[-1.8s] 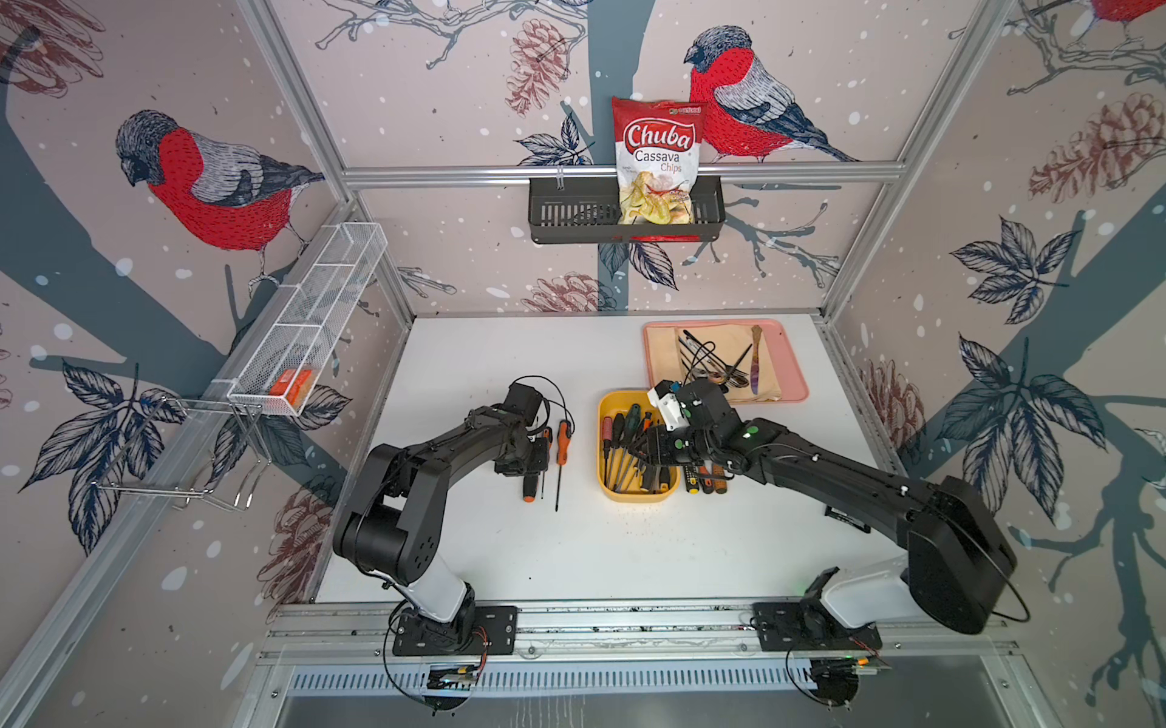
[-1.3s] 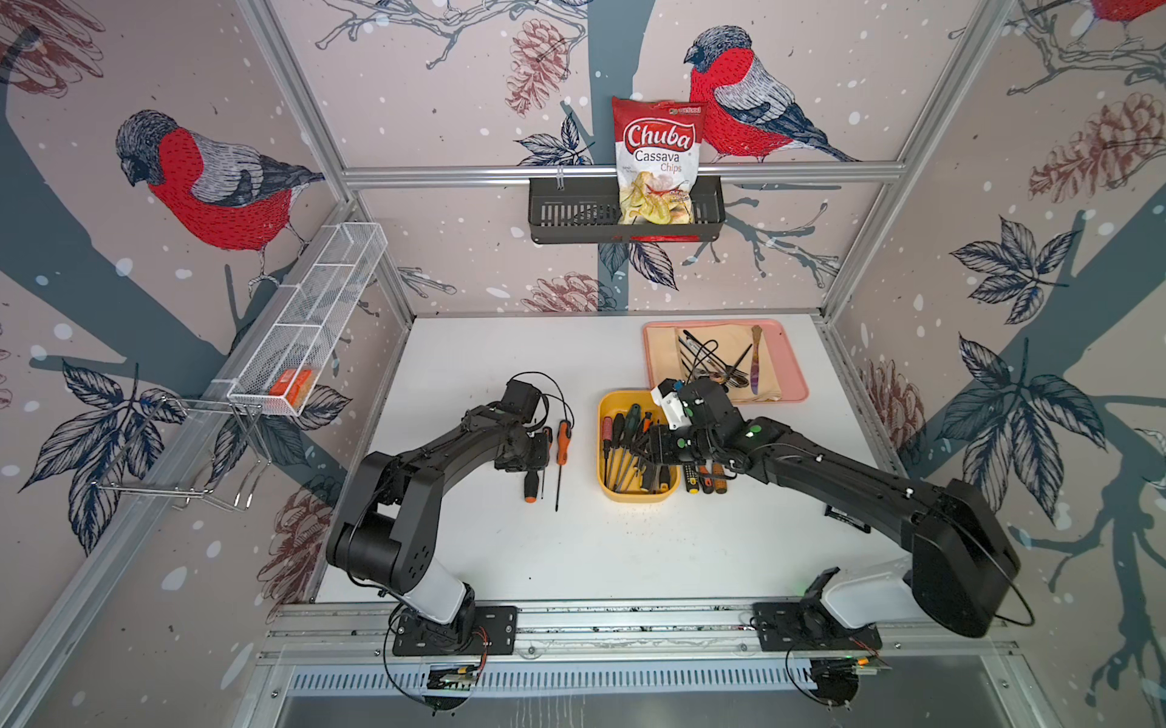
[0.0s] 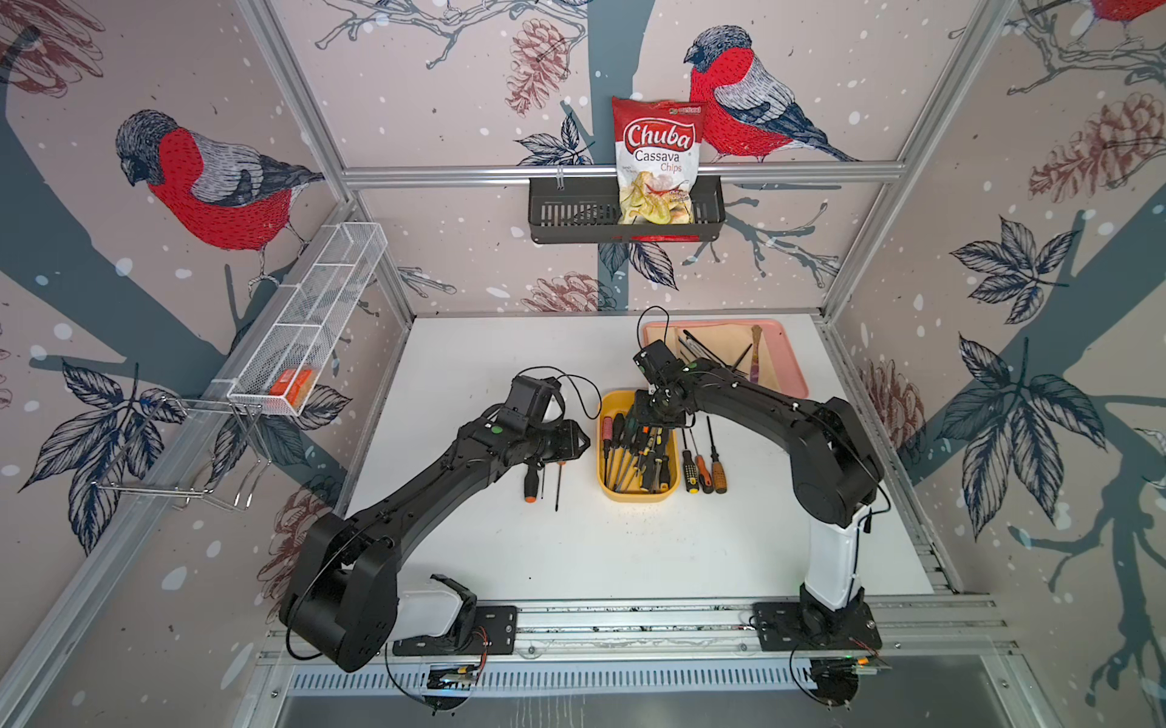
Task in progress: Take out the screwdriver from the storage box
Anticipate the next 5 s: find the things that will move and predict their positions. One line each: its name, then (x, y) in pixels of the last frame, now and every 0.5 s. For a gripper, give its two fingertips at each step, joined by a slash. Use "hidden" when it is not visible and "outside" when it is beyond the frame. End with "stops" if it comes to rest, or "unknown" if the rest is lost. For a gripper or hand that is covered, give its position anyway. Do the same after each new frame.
small orange screwdriver: (647, 442) (647, 442) (648, 440) (666, 433) (700, 441) (734, 460) (723, 460) stops
robot's left gripper: (575, 445)/(589, 443) (573, 450)/(587, 448) (573, 450)/(587, 447) (582, 445)/(596, 443) (615, 443)/(629, 442) (619, 444)/(634, 444) (619, 446)/(633, 446) (619, 445)/(633, 445) (617, 437)/(632, 435) (624, 431)/(641, 430) (625, 430)/(642, 430)
robot's right gripper: (638, 419)/(652, 421) (640, 422)/(649, 423) (641, 419)/(645, 419) (646, 401)/(651, 402) (705, 411)/(710, 412) (727, 430)/(731, 430) (717, 437)/(722, 437) (714, 433)/(723, 433) (708, 421)/(718, 422) (694, 429)/(706, 430) (690, 434)/(703, 434)

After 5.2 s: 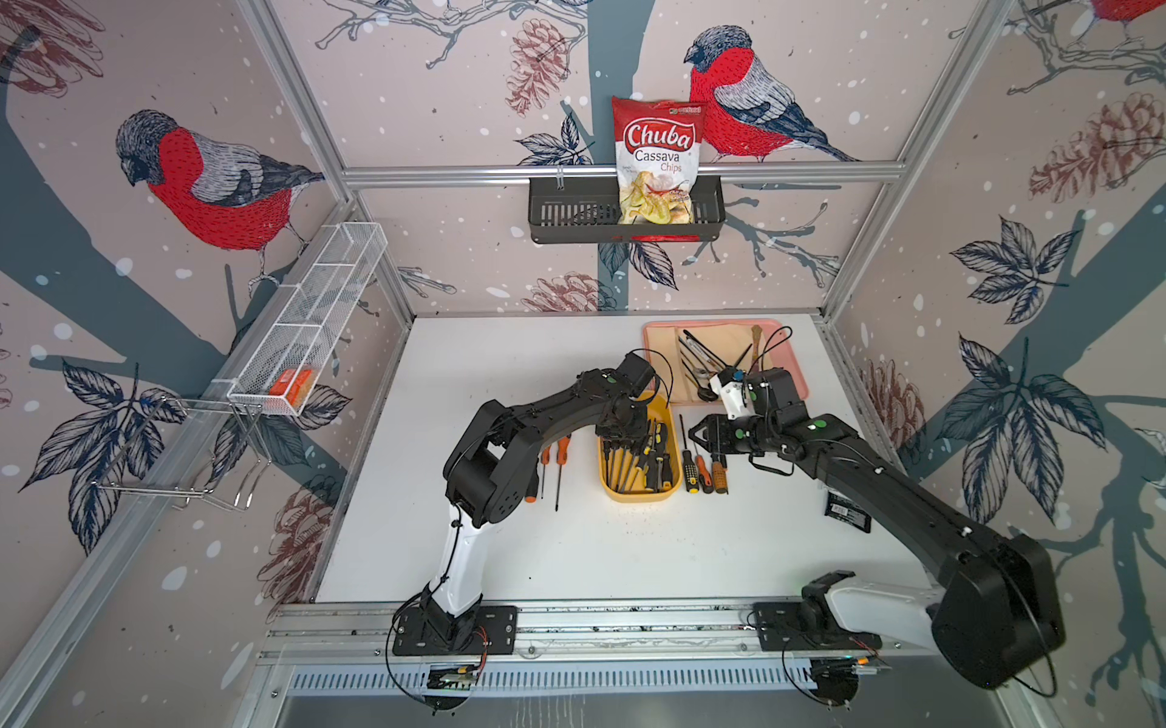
green and black screwdriver: (625, 442) (625, 442) (625, 442) (613, 441) (575, 446) (551, 453) (532, 460) (521, 464) stops
robot's left gripper: (623, 433)/(638, 433) (623, 438)/(636, 439) (625, 438)/(633, 439) (618, 424)/(627, 425) (575, 423)/(584, 423) (527, 443)/(536, 443) (517, 450)/(525, 450) (518, 455)/(528, 454) (517, 454)/(531, 453) (520, 436)/(536, 434) (564, 426)/(580, 424)
robot's right gripper: (689, 434)/(702, 435) (690, 436)/(702, 437) (690, 438)/(703, 439) (679, 440)/(690, 440) (647, 438)/(658, 438) (625, 440)/(636, 439) (621, 438)/(633, 437) (622, 436)/(633, 435) (623, 436)/(635, 435) (630, 431)/(642, 430) (651, 433)/(665, 434)

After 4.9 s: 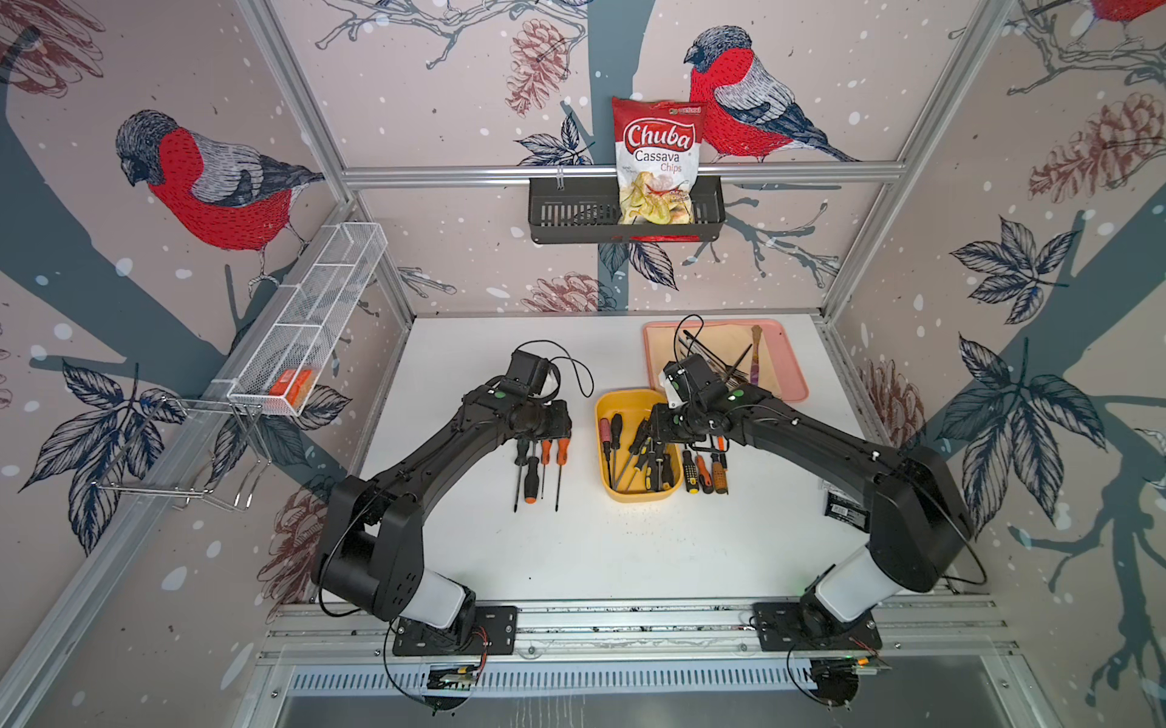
slim black screwdriver: (650, 455) (650, 455) (650, 455) (650, 455) (654, 453) (657, 450) (695, 444) (731, 453) (739, 462) stops
robot's left gripper: (554, 426)/(570, 425) (587, 430)/(602, 429) (590, 437)/(605, 436) (590, 438)/(604, 437) (590, 438)/(605, 437) (600, 442)/(615, 442) (630, 440)/(645, 440) (651, 444)/(667, 446) (648, 445)/(663, 447) stops
robot's right gripper: (646, 429)/(660, 430) (652, 441)/(667, 442) (649, 443)/(664, 445) (648, 441)/(657, 442) (648, 438)/(654, 439) (651, 428)/(657, 428) (683, 416)/(689, 417) (731, 435)/(738, 435) (733, 444)/(740, 444) (727, 447)/(734, 447) (724, 449)/(735, 449)

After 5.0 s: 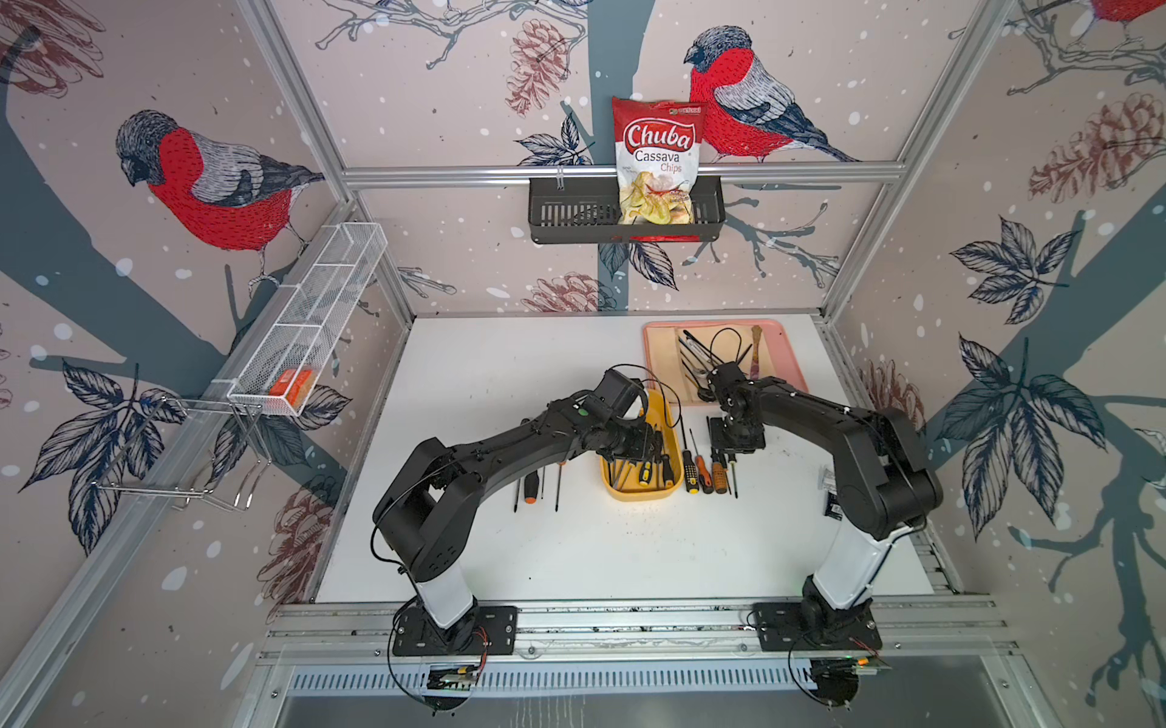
long black screwdriver: (627, 451) (627, 451) (627, 451) (627, 451) (626, 450) (625, 449) (603, 450) (561, 454) (520, 458) (505, 471) (505, 476)
robot's left gripper: (642, 449)/(658, 450) (635, 445)/(651, 446) (628, 436)/(645, 437) (629, 427)/(647, 428) (629, 421)/(645, 422) (629, 421)/(638, 422) (620, 409)/(632, 409) (579, 407)/(591, 407) (521, 426)/(532, 425) (501, 434)/(513, 432) (503, 441)/(515, 440)
robot's right gripper: (725, 449)/(735, 449) (724, 427)/(736, 428) (703, 425)/(715, 426) (687, 435)/(698, 435) (685, 438)/(696, 438) (684, 437)/(695, 438) (683, 439)/(694, 439) (652, 438)/(662, 438) (620, 438)/(631, 438) stops

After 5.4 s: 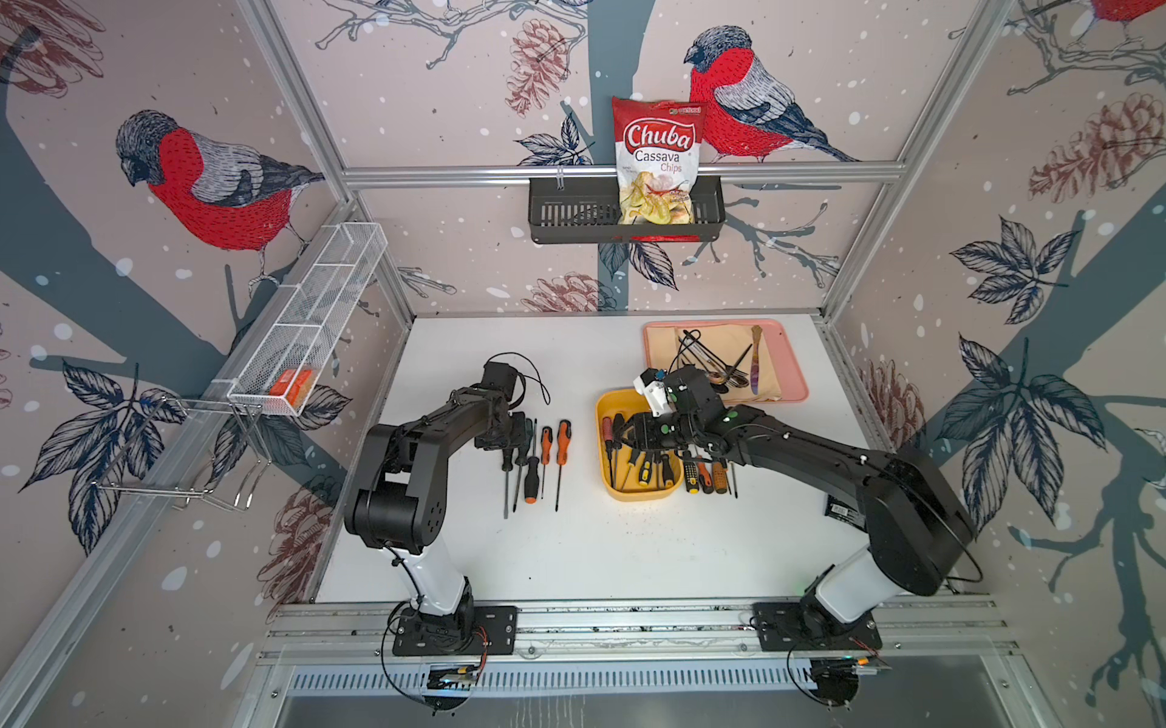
black and yellow screwdriver: (632, 460) (632, 460) (632, 460) (632, 460) (632, 460) (650, 456) (680, 448) (707, 444) (723, 454) (740, 464) (740, 466)
robot's left gripper: (502, 442)/(516, 440) (501, 432)/(516, 429) (536, 430)/(552, 426) (559, 443)/(575, 440) (563, 447)/(578, 444) (563, 448)/(579, 444) (588, 442)/(604, 440) (625, 440)/(641, 439) stops
robot's right gripper: (615, 436)/(627, 436) (619, 429)/(631, 429) (634, 427)/(649, 430) (631, 437)/(646, 439) (628, 442)/(644, 444) (628, 439)/(638, 440) (645, 411)/(656, 413) (708, 413)/(719, 414) (741, 431)/(752, 430) stops

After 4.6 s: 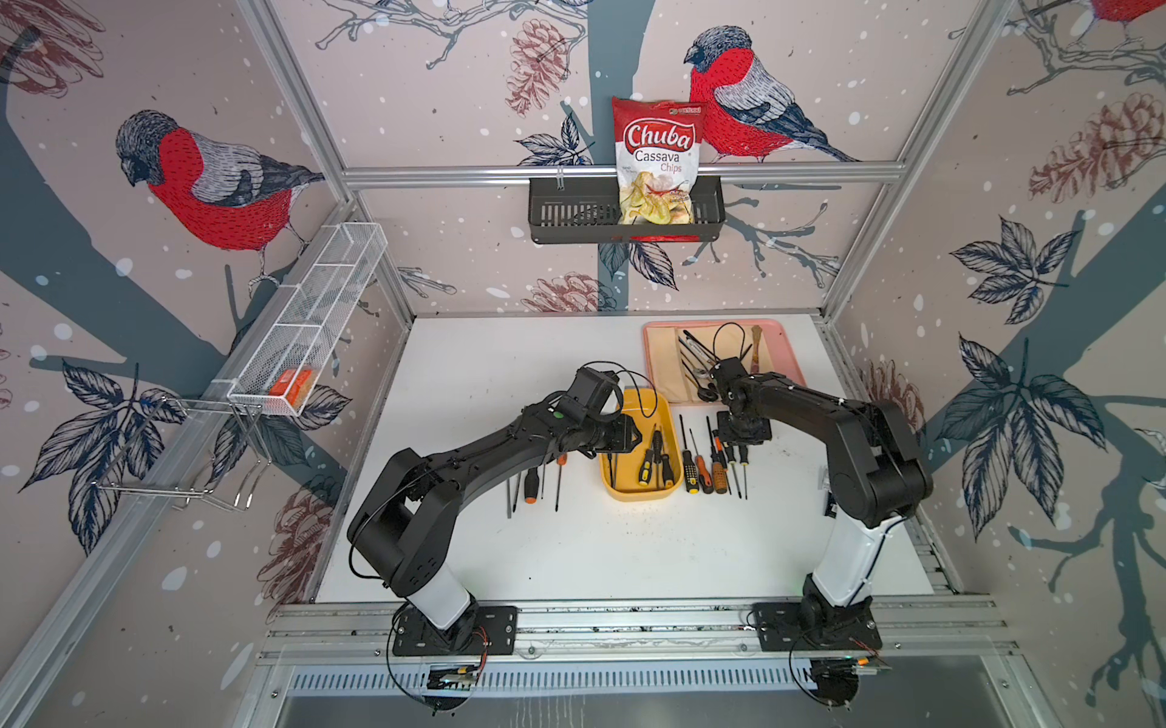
black-handled screwdriver: (616, 448) (616, 448) (616, 448) (616, 448) (616, 448) (619, 448) (614, 447) (598, 449) (576, 464) (576, 472) (576, 475)
robot's left gripper: (624, 438)/(641, 438) (622, 438)/(638, 438) (616, 429)/(634, 427) (615, 425)/(634, 423) (615, 429)/(631, 428) (620, 431)/(627, 431) (620, 419)/(629, 419) (594, 420)/(603, 420) (573, 439)/(581, 438) (573, 449)/(582, 448) (572, 449)/(585, 448)
robot's right gripper: (736, 440)/(747, 440) (735, 431)/(751, 431) (709, 420)/(724, 422) (684, 423)/(696, 425) (684, 430)/(695, 432) (685, 429)/(696, 431) (684, 428)/(695, 430) (664, 429)/(675, 431) (652, 432)/(664, 433) stops

